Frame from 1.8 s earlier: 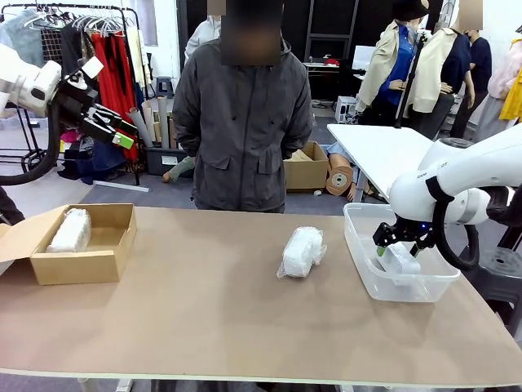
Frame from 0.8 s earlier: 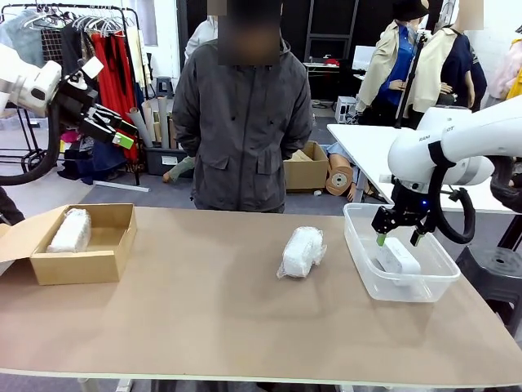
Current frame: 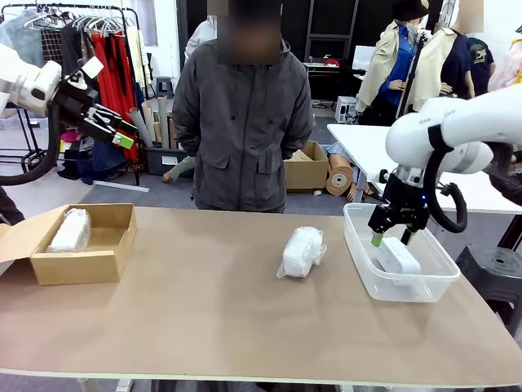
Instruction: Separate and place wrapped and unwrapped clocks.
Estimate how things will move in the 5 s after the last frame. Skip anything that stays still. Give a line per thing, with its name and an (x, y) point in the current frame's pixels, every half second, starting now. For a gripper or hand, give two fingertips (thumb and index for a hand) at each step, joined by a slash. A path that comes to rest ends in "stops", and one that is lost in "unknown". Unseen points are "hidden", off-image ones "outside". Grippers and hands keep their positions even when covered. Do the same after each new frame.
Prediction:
robot's right gripper: (406, 243)/(377, 244) (382, 219)/(368, 220) (364, 198)/(363, 202) (359, 188)/(359, 192) (357, 186)/(359, 191) (358, 158)/(368, 169) (366, 135)/(376, 147) (384, 128)/(392, 140) (393, 134)/(403, 144) stops

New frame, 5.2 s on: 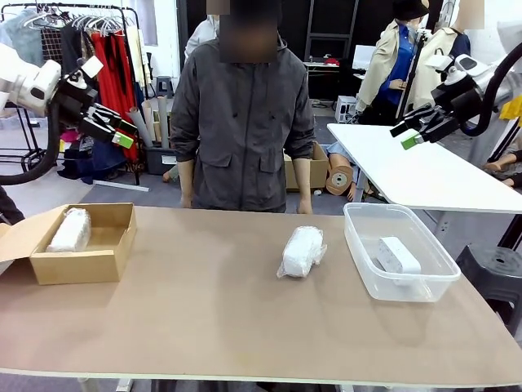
hand on the left: (192, 215)/(188, 222) (193, 216)/(189, 223) (193, 217)/(190, 224) (194, 217)/(191, 224) (198, 216)/(195, 223) (205, 216)/(202, 223) (210, 216)/(207, 223) (213, 216)/(210, 223) stops
hand on the right: (299, 217)/(306, 224) (303, 205)/(311, 212) (292, 196)/(301, 208) (292, 197)/(301, 212) (295, 198)/(304, 212) (299, 196)/(306, 209) (299, 196)/(305, 208) (297, 198)/(302, 210) stops
robot's left gripper: (131, 145)/(135, 132) (131, 145)/(135, 132) (131, 145)/(135, 132) (131, 145)/(135, 132) (131, 145)/(135, 132) (138, 153)/(141, 141) (170, 181)/(171, 169) (194, 201)/(195, 188) (195, 204)/(195, 191) (196, 202)/(192, 190) (237, 209)/(222, 197)

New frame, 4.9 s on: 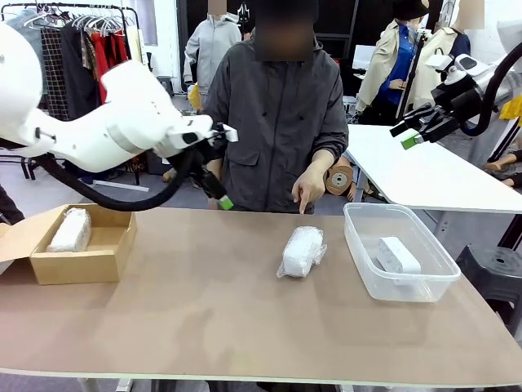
hand on the right: (295, 201)/(302, 213) (296, 202)/(303, 215) (296, 200)/(303, 214) (295, 199)/(303, 214) (296, 199)/(303, 214) (297, 199)/(304, 213) (296, 199)/(303, 213) (294, 200)/(302, 214) (294, 201)/(301, 213) (297, 199)/(304, 211) (311, 210)/(317, 219)
robot's left gripper: (227, 206)/(213, 195) (265, 223)/(251, 209) (272, 225)/(258, 210) (281, 220)/(266, 206) (280, 221)/(263, 209) (307, 226)/(280, 220) (315, 241)/(287, 234) (314, 246)/(287, 239) (316, 250)/(288, 243) (320, 254)/(292, 247) (319, 254)/(293, 248)

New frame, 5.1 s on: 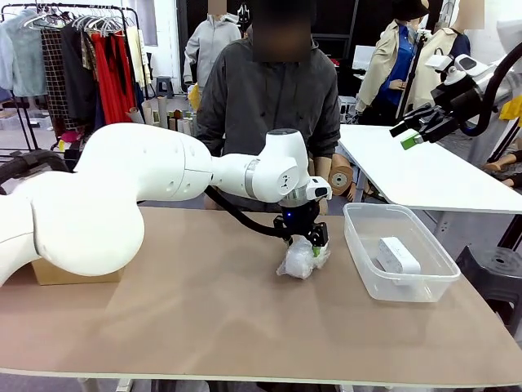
bubble-wrapped white clock: (303, 255) (297, 251) (297, 238) (300, 222) (303, 203) (301, 193) (299, 183) (296, 180) (293, 180) (274, 173) (230, 155)
robot's left gripper: (317, 254)/(294, 248) (309, 250)/(293, 246) (306, 239)/(291, 235) (317, 221)/(300, 217) (317, 201)/(299, 195) (315, 182)/(295, 176) (314, 178)/(294, 171) (314, 179)/(294, 173) (314, 180)/(294, 173) (290, 172)/(271, 164) (248, 150)/(228, 142)

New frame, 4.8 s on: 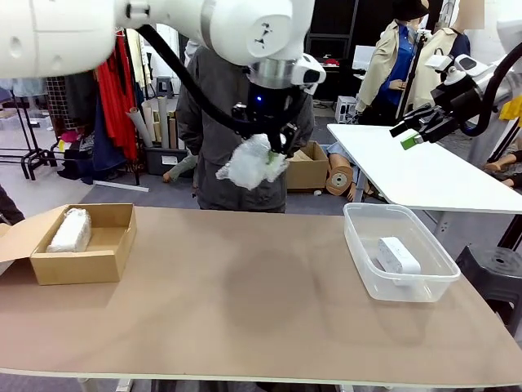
bubble-wrapped white clock: (253, 161) (195, 146) (137, 152) (131, 155) (131, 158) (108, 167) (91, 183) (92, 198) (96, 208) (98, 212) (101, 216)
robot's left gripper: (268, 160)/(249, 152) (208, 146)/(186, 141) (151, 147)/(128, 145) (144, 149)/(121, 150) (144, 152)/(120, 152) (117, 163)/(94, 164) (103, 182)/(81, 182) (101, 195)/(79, 195) (106, 204)/(85, 204) (107, 205)/(86, 204) (110, 210)/(90, 210)

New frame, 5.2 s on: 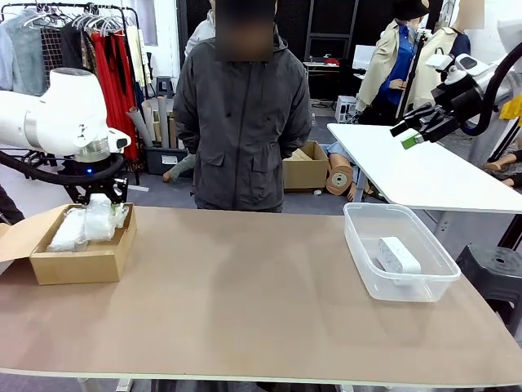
bubble-wrapped white clock: (102, 217) (101, 225) (102, 230) stops
robot's left gripper: (112, 214)/(93, 214) (112, 222)/(93, 222) (115, 226)/(96, 226) (113, 231)/(95, 231) (114, 232)/(93, 232) (121, 222)/(88, 222) (124, 215)/(89, 216) (128, 204)/(93, 204) (127, 210)/(92, 210) stops

